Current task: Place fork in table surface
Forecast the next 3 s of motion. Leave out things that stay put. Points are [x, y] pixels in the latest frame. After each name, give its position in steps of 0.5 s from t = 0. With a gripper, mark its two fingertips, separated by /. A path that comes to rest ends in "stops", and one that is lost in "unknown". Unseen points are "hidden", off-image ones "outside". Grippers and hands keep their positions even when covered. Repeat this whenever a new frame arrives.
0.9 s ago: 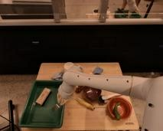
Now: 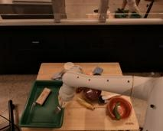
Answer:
metal fork: [61, 107] [65, 110] [69, 113] [73, 118] [75, 120] [77, 119] [78, 121]
robot's right gripper: [62, 107]/[61, 106] [67, 109]/[66, 108] [70, 113]/[69, 112] [75, 119]/[74, 117] [80, 125]/[74, 115] [84, 126]/[74, 110] [87, 124]/[77, 108]

